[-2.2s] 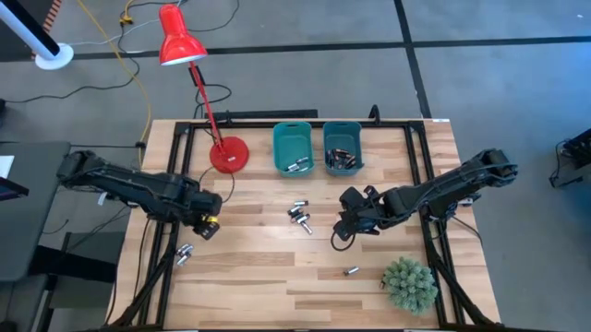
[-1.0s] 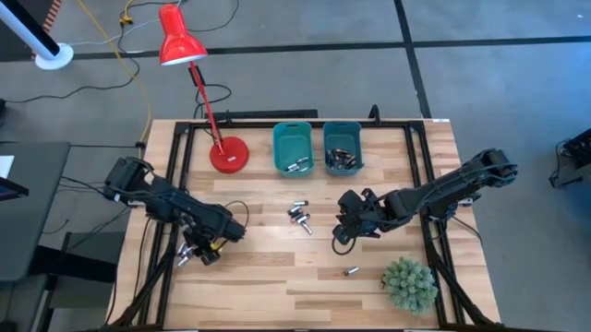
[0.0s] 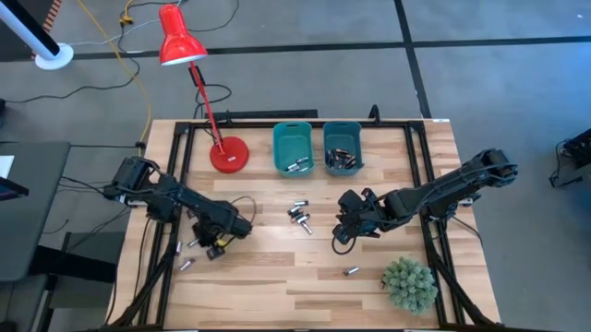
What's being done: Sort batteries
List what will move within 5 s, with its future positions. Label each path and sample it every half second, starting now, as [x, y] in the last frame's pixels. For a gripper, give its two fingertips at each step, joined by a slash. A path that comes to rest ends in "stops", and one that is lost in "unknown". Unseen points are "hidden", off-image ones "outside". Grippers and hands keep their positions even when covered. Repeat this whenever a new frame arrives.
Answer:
silver battery: [194, 243] hidden hidden hidden hidden hidden hidden [298, 140] stops
robot's left gripper: [201, 238]/[202, 240] [254, 195]/[255, 197] [294, 143]/[295, 145] [298, 146]/[299, 147] [296, 144]/[299, 150] [297, 135]/[300, 141] [298, 168]/[301, 176] [267, 210]/[271, 217] [264, 213]/[266, 221] stops
robot's right gripper: [336, 217]/[340, 212] [336, 217]/[340, 212] [335, 214]/[340, 209] [335, 209]/[340, 206] [336, 211]/[341, 207] [336, 212]/[343, 207] [340, 231]/[345, 223] [355, 260]/[354, 247] [353, 276]/[350, 263] [352, 272]/[352, 268] [345, 242]/[345, 241]

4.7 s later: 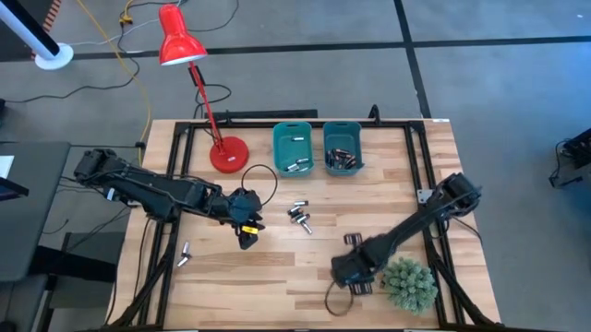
robot's left gripper: [263, 219]/[265, 226] [253, 211]/[257, 218] [240, 202]/[242, 210] [226, 204]/[228, 212] [226, 204]/[228, 212] [220, 204]/[223, 211] [201, 218]/[206, 224] [187, 232]/[194, 237] [181, 239]/[186, 246] stops
robot's right gripper: [350, 265]/[350, 263] [340, 223]/[340, 222] [313, 179]/[314, 179] [290, 156]/[290, 155] [290, 157]/[292, 155] [292, 156]/[295, 152] [298, 163]/[302, 158] [316, 192]/[320, 187] [327, 211]/[330, 205] stops

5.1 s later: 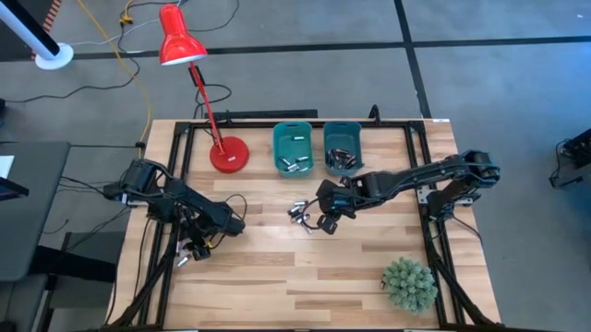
silver battery: [184, 261] [184, 261] [184, 261] [183, 261] [181, 262] [183, 264] [198, 261] [237, 243] hidden hidden hidden
robot's left gripper: [180, 241]/[183, 249] [189, 239]/[192, 247] [196, 247]/[199, 254] [189, 250]/[192, 258] [183, 258]/[187, 265] [180, 261]/[181, 265] [201, 263]/[202, 265] [250, 226]/[251, 227] [284, 164]/[285, 166] [293, 147]/[293, 149] [293, 150]/[294, 155]
robot's right gripper: [322, 211]/[325, 205] [319, 211]/[322, 205] [319, 217]/[323, 211] [319, 217]/[323, 212] [319, 217]/[323, 212] [319, 217]/[322, 211] [320, 223]/[323, 217] [322, 229]/[324, 223] [324, 217]/[329, 212] [322, 205]/[327, 202] [322, 205]/[328, 202]

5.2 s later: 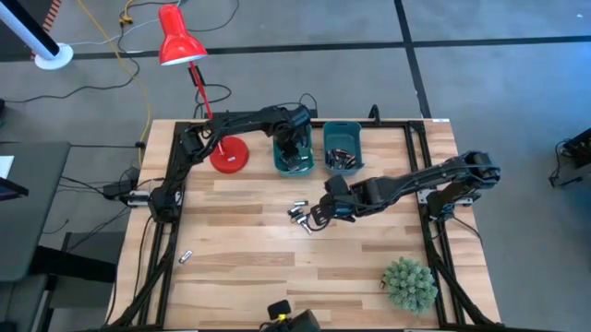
robot's left gripper: [291, 151]/[293, 156] [288, 147]/[290, 153] [301, 133]/[305, 139] [293, 155]/[298, 162] [269, 208]/[274, 213] [261, 230]/[264, 236] [250, 237]/[251, 246] [241, 233]/[243, 242] [242, 235]/[244, 243] [246, 234]/[249, 241] [246, 234]/[249, 241]
robot's right gripper: [322, 205]/[328, 203] [322, 206]/[328, 203] [339, 220]/[345, 216] [343, 226]/[348, 221] [340, 229]/[349, 214] [331, 230]/[342, 215] [317, 249]/[330, 235] [345, 277]/[354, 259] [373, 286]/[378, 266] [381, 290]/[387, 271] [385, 296]/[390, 277]

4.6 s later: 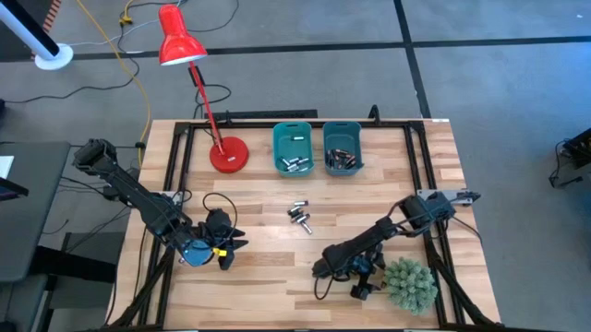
robot's left gripper: [246, 234]/[249, 241] [246, 234]/[249, 241] [246, 233]/[248, 241] [242, 230]/[244, 238] [238, 226]/[241, 233] [242, 208]/[246, 215] [242, 193]/[248, 198] [242, 190]/[249, 193] stops
robot's right gripper: [382, 292]/[388, 273] [385, 296]/[390, 276] [385, 292]/[388, 278] [371, 286]/[376, 273] [345, 259]/[352, 248] [331, 199]/[340, 189] [335, 154]/[343, 145] [338, 152]/[345, 144] [334, 154]/[343, 146] [333, 152]/[342, 143] [332, 150]/[340, 141]

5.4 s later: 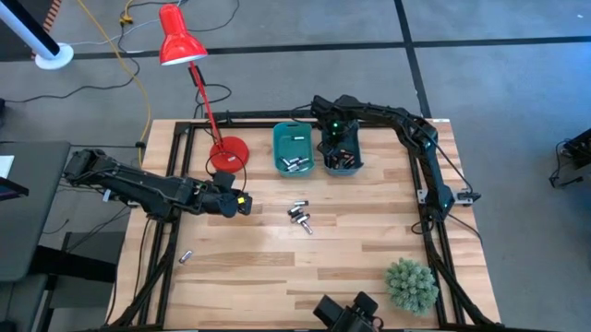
robot's left gripper: [242, 190]/[249, 193] [242, 190]/[249, 193] [242, 190]/[249, 193] [242, 190]/[248, 195] [231, 209]/[236, 215] [199, 226]/[203, 232] [185, 244]/[188, 251] [181, 256]/[185, 262] [185, 255]/[186, 257] [205, 242]/[206, 244] [249, 204]/[250, 206]
robot's right gripper: [332, 151]/[341, 142] [333, 152]/[342, 142] [337, 156]/[348, 144] [335, 138]/[349, 128] [337, 156]/[353, 145] [334, 194]/[352, 186] [335, 208]/[353, 202] [334, 207]/[353, 202] [334, 204]/[352, 199] [335, 207]/[352, 199] [335, 220]/[348, 208]

